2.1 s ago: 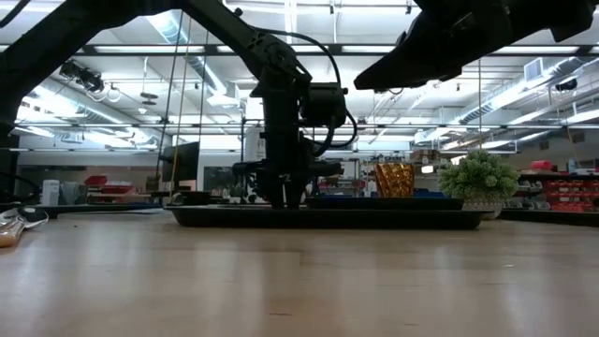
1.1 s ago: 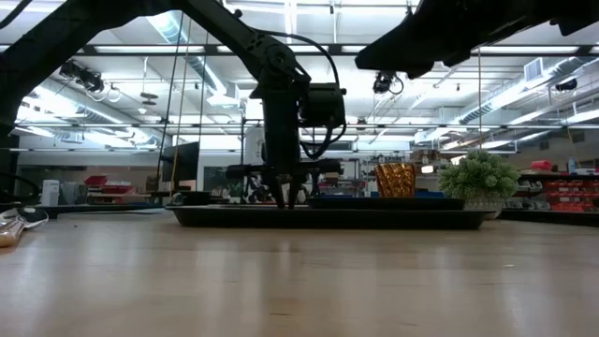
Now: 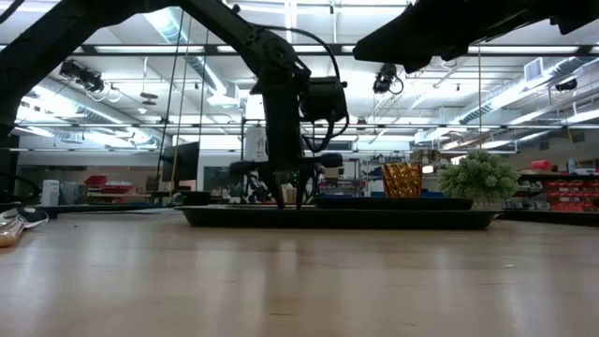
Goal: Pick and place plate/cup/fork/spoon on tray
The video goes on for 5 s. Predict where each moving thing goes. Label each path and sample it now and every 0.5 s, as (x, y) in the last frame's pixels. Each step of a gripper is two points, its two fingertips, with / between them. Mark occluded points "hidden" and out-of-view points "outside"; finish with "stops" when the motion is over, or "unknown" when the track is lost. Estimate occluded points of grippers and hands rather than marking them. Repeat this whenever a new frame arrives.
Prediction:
spoon with wooden handle: (15, 228) (15, 228) (15, 228) (15, 228) (15, 228) (27, 226) (48, 214) (89, 194) (176, 170) (242, 180) (260, 200)
robot's left gripper: (287, 215)/(300, 214) (242, 164)/(254, 165) (141, 151)/(151, 155) (56, 198)/(57, 198) outside/(24, 217) outside/(13, 247) outside/(7, 246) (79, 196)/(88, 197) (180, 173)/(188, 173) (250, 181)/(257, 179) (265, 200)/(272, 198)
robot's right gripper: (360, 48)/(356, 54) (361, 53)/(358, 58) (370, 58)/(365, 63) (372, 54)/(367, 59) (370, 49)/(365, 54) (370, 48)/(366, 54) (370, 47)/(365, 53) (369, 45)/(364, 50) stops

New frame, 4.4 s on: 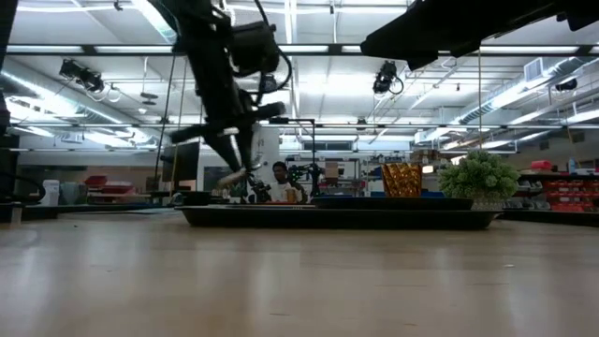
spoon with wooden handle: (238, 175) (258, 198) (265, 208) hidden hidden hidden hidden hidden hidden hidden hidden
robot's left gripper: (242, 175)/(249, 174) (264, 199)/(270, 197) (267, 213)/(274, 210) (265, 214)/(274, 210) (270, 194)/(282, 188) (329, 111)/(333, 103) (336, 57)/(335, 54) (321, 0)/outside outside outside outside
robot's right gripper: (369, 43)/(364, 49) (369, 43)/(364, 49) (367, 38)/(362, 44) (367, 38)/(362, 44) (370, 58)/(366, 62) (397, 37)/(393, 40) (415, 29)/(414, 29) (452, 39)/(452, 39) stops

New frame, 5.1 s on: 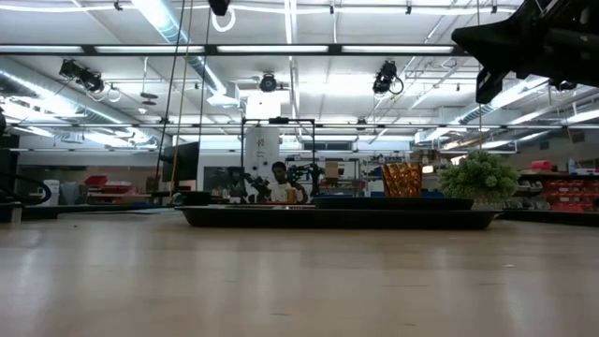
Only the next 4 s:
robot's left gripper: outside outside outside (101, 17)/outside stops

